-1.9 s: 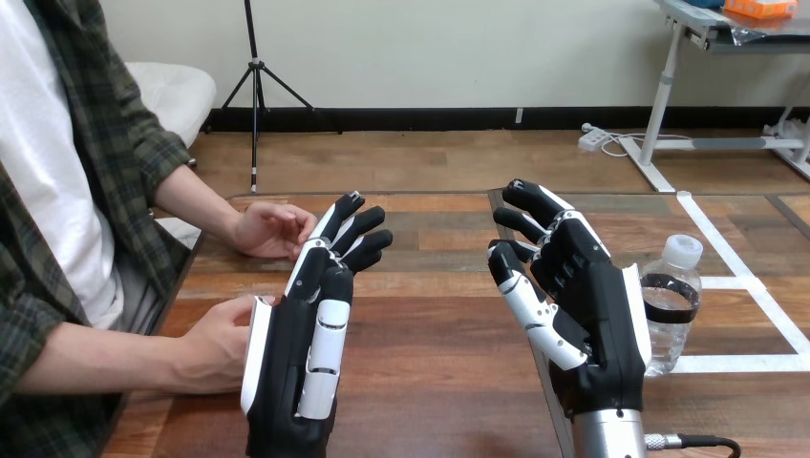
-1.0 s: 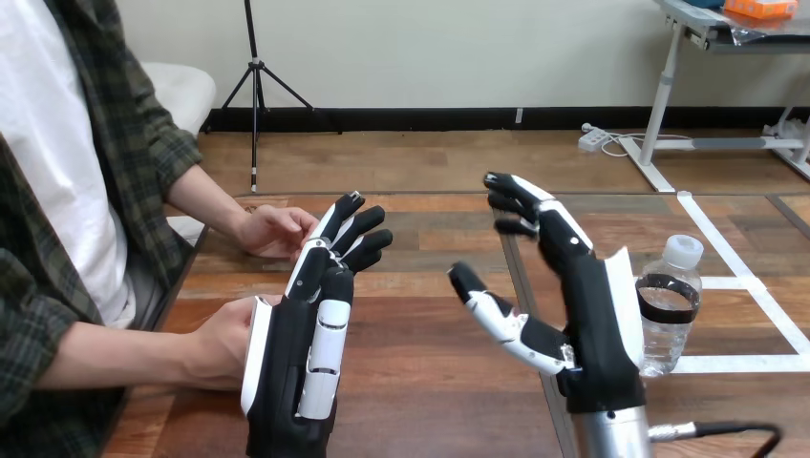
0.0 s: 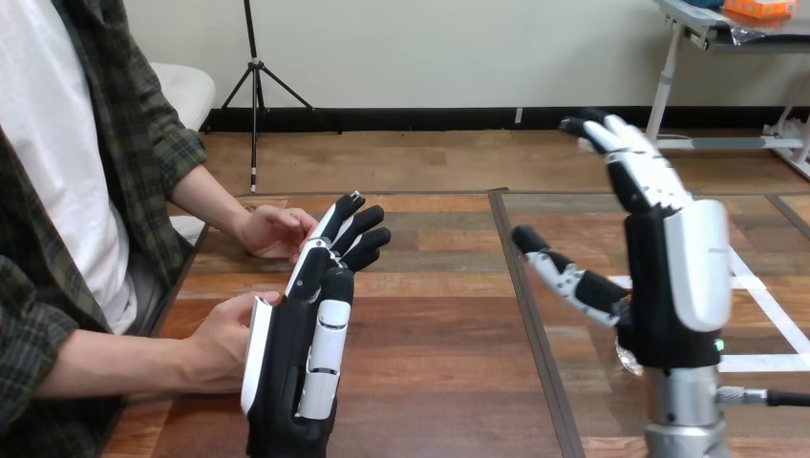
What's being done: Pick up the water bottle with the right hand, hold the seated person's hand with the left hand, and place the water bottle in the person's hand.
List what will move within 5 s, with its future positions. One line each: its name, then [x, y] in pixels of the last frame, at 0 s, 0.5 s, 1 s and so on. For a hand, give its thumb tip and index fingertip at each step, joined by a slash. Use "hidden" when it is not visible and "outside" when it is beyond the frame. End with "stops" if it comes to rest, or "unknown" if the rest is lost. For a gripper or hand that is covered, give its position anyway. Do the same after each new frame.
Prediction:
right robot hand: [519, 233]/[563, 124] [544, 221]/[595, 115] [569, 202]/[632, 97] [597, 185]/[682, 82] [628, 174]/[749, 81] [655, 175]/[787, 99] [663, 186]/[787, 123] [659, 200]/[772, 146] [635, 217]/[740, 157] [610, 235]/[707, 169] [601, 254]/[685, 185]
human hand on the left: [280, 295]/[294, 314] [276, 295]/[291, 314] [276, 301]/[291, 317] [276, 305]/[291, 319] stops
human hand on the right: [299, 224]/[304, 248] [294, 224]/[292, 262] [290, 225]/[290, 266] [288, 228]/[288, 268] [289, 231]/[287, 269] [289, 241]/[285, 271] [287, 250]/[283, 272] [285, 254]/[281, 273] stops

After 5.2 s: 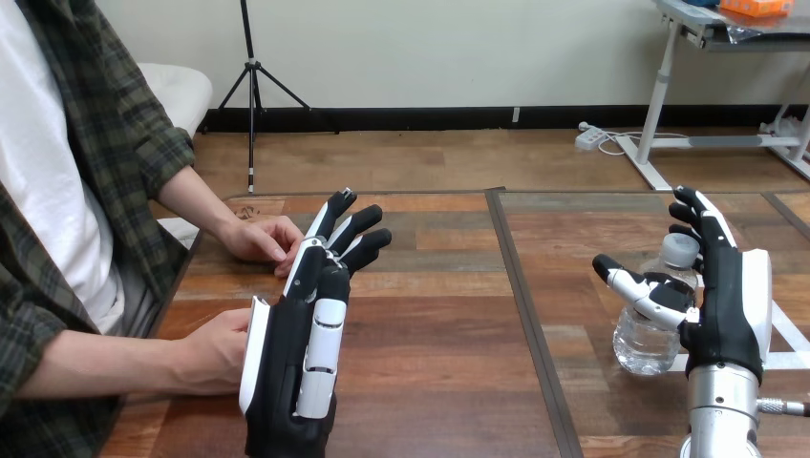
clear plastic water bottle: [659, 309] [659, 309] [659, 309] [659, 309] [654, 307] [649, 306] [647, 305] [645, 305] [645, 305] [642, 304] [634, 301]
right robot hand: [599, 261]/[677, 191] [596, 262]/[673, 192] [595, 259]/[673, 187] [592, 262]/[668, 190] [592, 267]/[668, 194] [589, 269]/[664, 194] [589, 274]/[665, 201] [591, 286]/[667, 219] [591, 296]/[672, 237] [587, 294]/[667, 243] [582, 285]/[656, 244]

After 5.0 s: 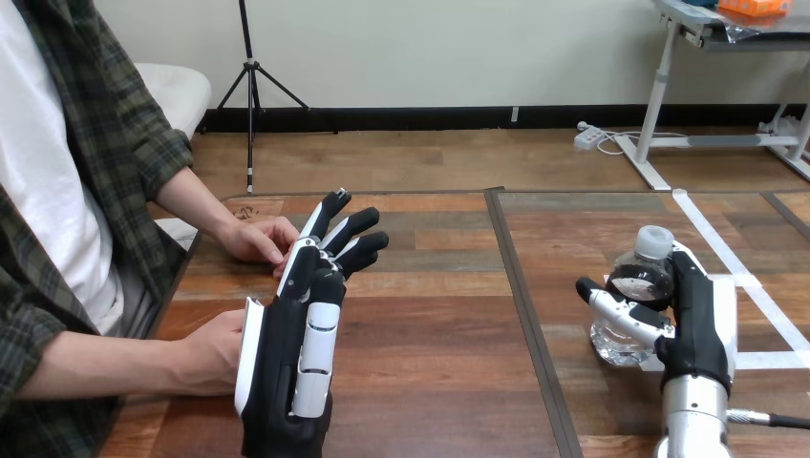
clear plastic water bottle: [634, 301] [632, 302] [630, 304] [628, 305] [627, 304] [625, 300] [622, 288] [616, 273] [606, 253] [576, 243] [554, 246]
left robot hand: [327, 271]/[344, 192] [326, 271]/[343, 192] [326, 271]/[342, 192] [325, 271]/[341, 192] [324, 272]/[340, 192] [323, 272]/[339, 192] [324, 272]/[340, 192] [331, 272]/[337, 192] [344, 273]/[325, 190] [358, 274]/[326, 189] [361, 288]/[323, 187]
right robot hand: [582, 285]/[656, 244] [582, 280]/[643, 247] [581, 275]/[631, 251] [581, 271]/[621, 253] [580, 270]/[620, 252] [579, 266]/[618, 248] [575, 257]/[614, 236] [566, 245]/[605, 219] [553, 230]/[592, 199] [522, 223]/[559, 188] [498, 229]/[534, 191]

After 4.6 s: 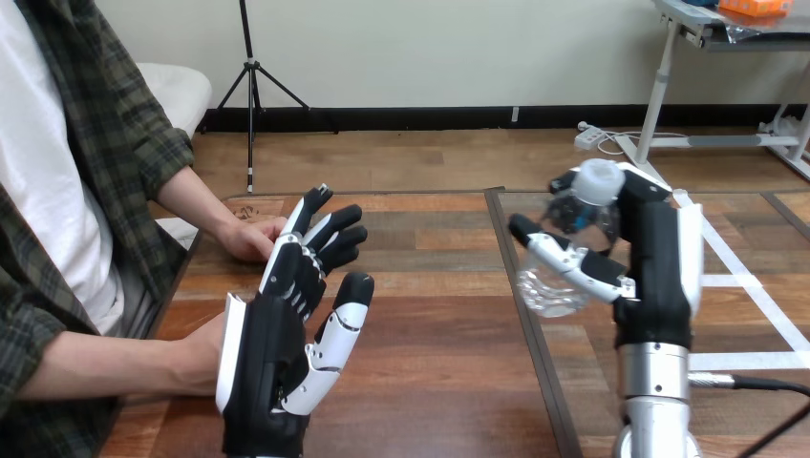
clear plastic water bottle: [570, 242] [551, 247] [535, 252] [531, 254] stops
left robot hand: [361, 275]/[327, 189] [361, 291]/[322, 187] [356, 310]/[314, 190] [323, 336]/[291, 211] [291, 362]/[268, 233] [268, 391]/[255, 262] [257, 428]/[257, 303] [250, 448]/[258, 326] [249, 445]/[257, 321] [248, 442]/[256, 316] [260, 417]/[260, 291]
right robot hand: [515, 223]/[552, 186] [494, 230]/[529, 192] [476, 237]/[510, 198] [472, 240]/[505, 200] [467, 243]/[500, 202] stops

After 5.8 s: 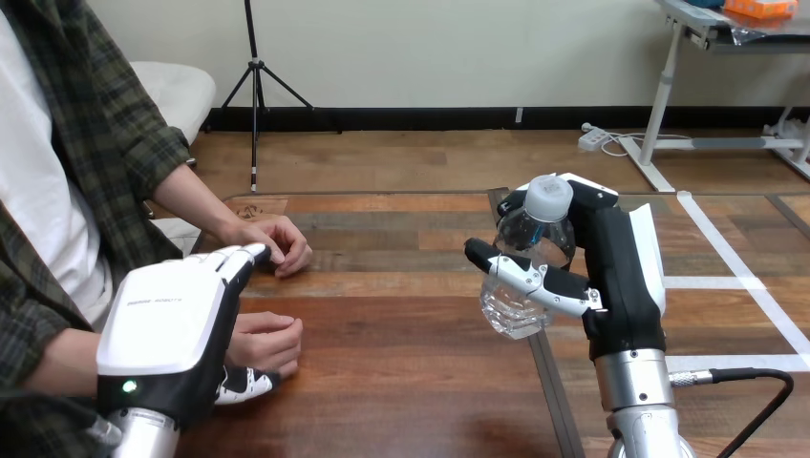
left robot hand: [278, 378]/[268, 251] [258, 377]/[244, 243] [233, 434]/[216, 305] [232, 433]/[216, 311] [232, 431]/[214, 304] [232, 430]/[202, 300] [206, 416]/[184, 297] [205, 406]/[181, 299] [205, 402]/[180, 306] [206, 399]/[183, 313] [207, 398]/[185, 318]
human hand on the left: [294, 321]/[301, 321] [294, 321]/[300, 321] [292, 320]/[300, 320] [291, 320]/[299, 320] [290, 318]/[299, 319] [290, 318]/[299, 318] [287, 316]/[296, 316] [285, 310]/[294, 312] [287, 308]/[295, 310] stops

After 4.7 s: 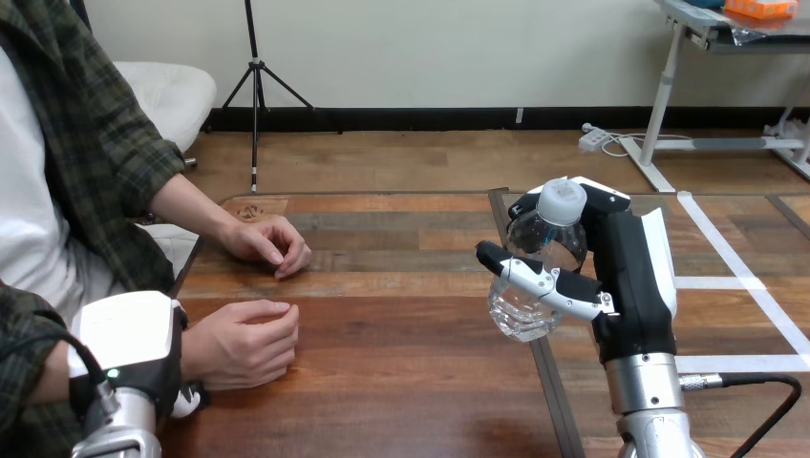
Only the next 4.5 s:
left robot hand: [206, 399]/[185, 316] [207, 397]/[186, 318] [208, 395]/[186, 321] [209, 393]/[187, 323] [214, 394]/[193, 325] [220, 394]/[199, 327] [225, 395]/[205, 328] [232, 394]/[212, 325] [239, 394]/[221, 322] [248, 395]/[230, 319]
human hand on the left: [290, 306]/[297, 307] [290, 305]/[298, 305] [291, 304]/[298, 302] [291, 302]/[299, 300] [294, 309]/[298, 300] [297, 316]/[297, 301] [301, 321]/[297, 301] [304, 318]/[300, 300] [311, 317]/[306, 300] [321, 317]/[315, 300]

